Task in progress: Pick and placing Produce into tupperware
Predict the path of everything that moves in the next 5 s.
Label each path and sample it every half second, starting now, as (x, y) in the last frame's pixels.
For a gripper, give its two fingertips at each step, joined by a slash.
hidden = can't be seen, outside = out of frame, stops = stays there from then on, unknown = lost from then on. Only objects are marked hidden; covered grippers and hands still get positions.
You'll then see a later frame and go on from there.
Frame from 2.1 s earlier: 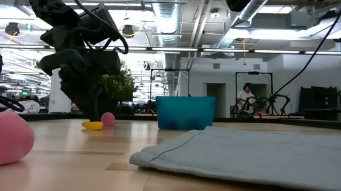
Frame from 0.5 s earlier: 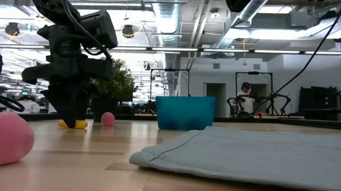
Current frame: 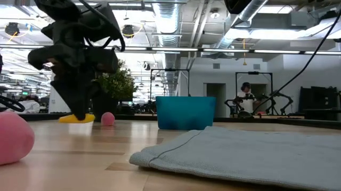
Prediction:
yellow toy banana: (77, 118) (103, 81) (108, 27) (107, 13) (97, 31) (83, 35) (75, 39) (67, 44) (77, 27) (103, 34) (137, 57)
robot's left gripper: (84, 120)/(83, 120) (108, 84)/(107, 84) (112, 25)/(111, 28) (114, 13)/(113, 16) (102, 35)/(103, 36) (86, 34)/(87, 31) (75, 32)/(75, 29) (71, 45)/(72, 43) (79, 28)/(79, 26) (106, 30)/(106, 29) (141, 50)/(141, 49)
robot's right gripper: outside outside/(204, 11) (202, 36)/(201, 47) (201, 35)/(201, 47) (204, 40)/(203, 51) (204, 33)/(203, 45) (203, 25)/(202, 38) (201, 23)/(200, 35) outside outside/(236, 4) (270, 0)/(256, 14)

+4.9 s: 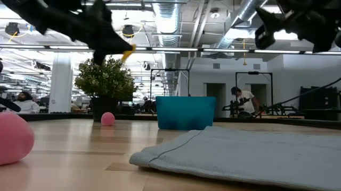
yellow toy banana: (128, 53) (172, 76) (181, 91) hidden hidden hidden hidden hidden hidden hidden hidden
robot's left gripper: (131, 50)/(132, 49) (176, 74)/(176, 72) (183, 92)/(185, 91) (180, 91)/(184, 87) (167, 31)/(169, 22) outside outside (85, 11)/outside (85, 17)/(78, 2) (84, 19)/(77, 4) (84, 20)/(77, 5)
robot's right gripper: outside/(255, 7) (269, 27)/(256, 41) (281, 12)/(264, 27) (271, 16)/(258, 31) outside/(262, 7) outside/(252, 6) outside outside/(176, 9) (90, 3)/(105, 46) (26, 24)/(69, 75) (22, 24)/(69, 74)

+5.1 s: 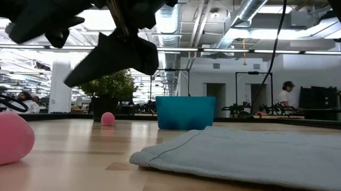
pink toy peach: (7, 138) (7, 138) (7, 138) (6, 138) (5, 138) (18, 136) (49, 127) (49, 125) (28, 127) (11, 129) (11, 129)
robot's left gripper: (84, 20)/(77, 5) (85, 20)/(78, 5) (84, 21)/(77, 6) (84, 22)/(77, 7) (84, 21)/(77, 7) (84, 21)/(77, 6) (84, 21)/(77, 6) (82, 24)/(76, 9) (83, 48)/(78, 35) (90, 45)/(85, 32) (98, 27)/(92, 13)
robot's right gripper: (30, 32)/(76, 79) (11, 84)/(71, 125) outside/(54, 128) outside/(25, 151) outside/(38, 159) (4, 137)/(32, 146) (60, 65)/(76, 81) (121, 28)/(125, 37) outside outside outside/(259, 6)

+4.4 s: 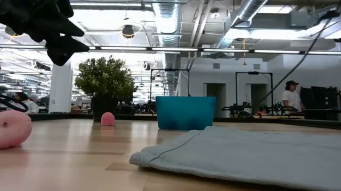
pink toy peach: (11, 129) (11, 129) (10, 129) (10, 129) (10, 129) (10, 129) (10, 129) (11, 129) (11, 129) (12, 129) (43, 125)
robot's left gripper: (89, 48)/(83, 35) (98, 27)/(91, 12) (98, 40)/(93, 27) (108, 39)/(105, 25) (99, 50)/(94, 36) (77, 63)/(59, 50) (60, 96)/(26, 88) (47, 106)/outside (37, 119)/outside (35, 131)/outside (52, 132)/(32, 133)
robot's right gripper: outside outside/(256, 3) (276, 1)/(268, 13) (278, 20)/(270, 30) (266, 48)/(263, 55) (266, 59)/(262, 66) (265, 69)/(262, 76) (265, 72)/(263, 79) stops

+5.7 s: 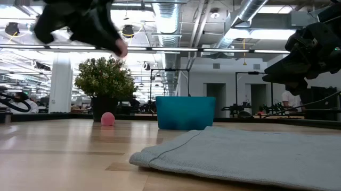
pink toy peach: (118, 48) (121, 40) (125, 31) (125, 33) (126, 38) (133, 25) (144, 52) (164, 73) hidden hidden hidden
robot's left gripper: (125, 51)/(121, 55) (127, 22)/(125, 29) (131, 23)/(128, 31) (128, 45)/(130, 46) (124, 51)/(127, 44) (135, 27)/(136, 17) (145, 58)/(147, 51) (168, 81)/(170, 78) (179, 84)/(182, 80) (162, 72)/(165, 68) (126, 27)/(126, 16)

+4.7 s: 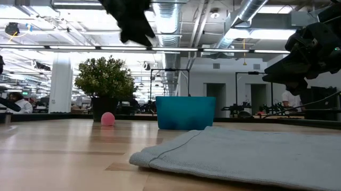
pink toy peach: hidden hidden hidden hidden hidden hidden hidden hidden hidden (111, 50) (122, 37)
robot's left gripper: (153, 50)/(155, 42) (108, 18)/(103, 4) (70, 29)/(55, 10) (42, 55)/(19, 39) (1, 94)/outside outside outside (28, 100)/(15, 98) (92, 60)/(86, 66) (115, 47)/(111, 53) (114, 47)/(115, 53)

